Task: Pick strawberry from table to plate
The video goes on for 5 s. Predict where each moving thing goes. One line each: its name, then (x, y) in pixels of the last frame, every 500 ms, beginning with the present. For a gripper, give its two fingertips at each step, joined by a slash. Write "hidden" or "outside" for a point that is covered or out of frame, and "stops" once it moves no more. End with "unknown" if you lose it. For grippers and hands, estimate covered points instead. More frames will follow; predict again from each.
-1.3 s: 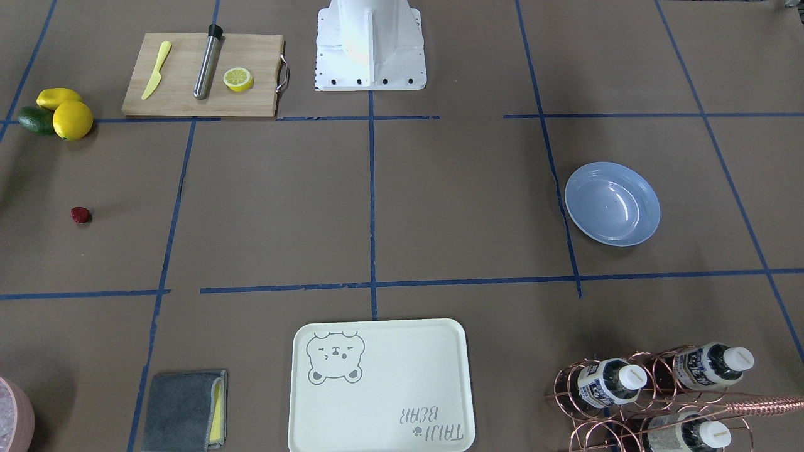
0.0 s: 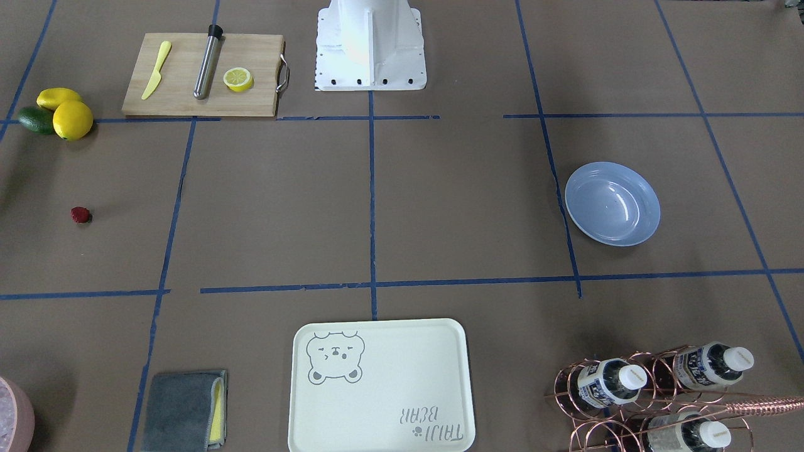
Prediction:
blue plate: (612, 203) (612, 203) (612, 203) (612, 204) (611, 205) (610, 206) (561, 202) (478, 196) (394, 190) (370, 191) (370, 192)
robot's left gripper: outside outside/(777, 130) (756, 176)/(720, 158) (688, 199)/(658, 189) (669, 209)/(639, 203) (657, 209)/(644, 207) (629, 213)/(627, 212) (511, 197)/(509, 197) (424, 182)/(422, 182) (413, 187)/(411, 187) (420, 190)/(408, 189)

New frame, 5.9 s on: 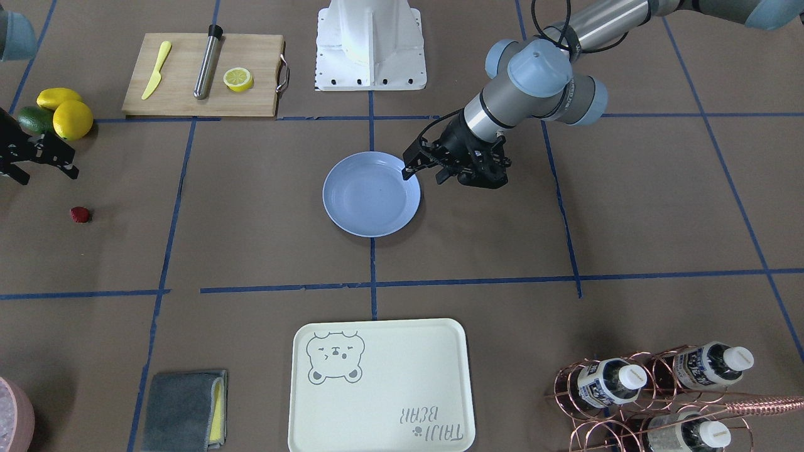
red strawberry: (80, 215) (80, 215) (80, 215) (81, 214) (85, 211) (105, 202) (180, 185) (345, 167) (369, 177) (369, 190) (369, 193)
robot's left gripper: (435, 181)/(404, 177) (436, 180)/(404, 176) (437, 180)/(404, 176) (437, 180)/(404, 176) (437, 180)/(404, 176) (440, 177)/(407, 172) (487, 173)/(455, 167) (553, 172)/(520, 164) (569, 173)/(535, 165) stops
robot's right gripper: (69, 173)/(22, 178) (90, 200)/(44, 203) (99, 206)/(54, 209) (98, 213)/(55, 215) (88, 213)/(70, 215) (114, 197)/(99, 199) (254, 170)/(240, 172) (367, 164)/(353, 164) (378, 186)/(364, 184) (376, 193)/(362, 192) (374, 197)/(361, 195)

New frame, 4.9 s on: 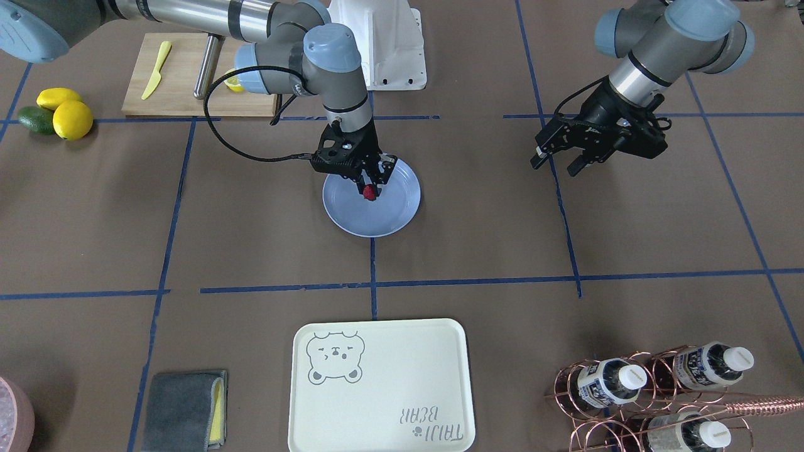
robot's left gripper: (568, 174)/(534, 166) (569, 174)/(535, 166) (568, 174)/(534, 167) (581, 174)/(546, 165) (676, 175)/(634, 163) outside/(756, 152) outside outside outside outside outside
robot's right gripper: (375, 197)/(361, 195) (373, 198)/(360, 196) (380, 196)/(355, 192) (376, 177)/(336, 173) (225, 169)/(181, 170) (6, 171)/outside outside outside outside outside outside

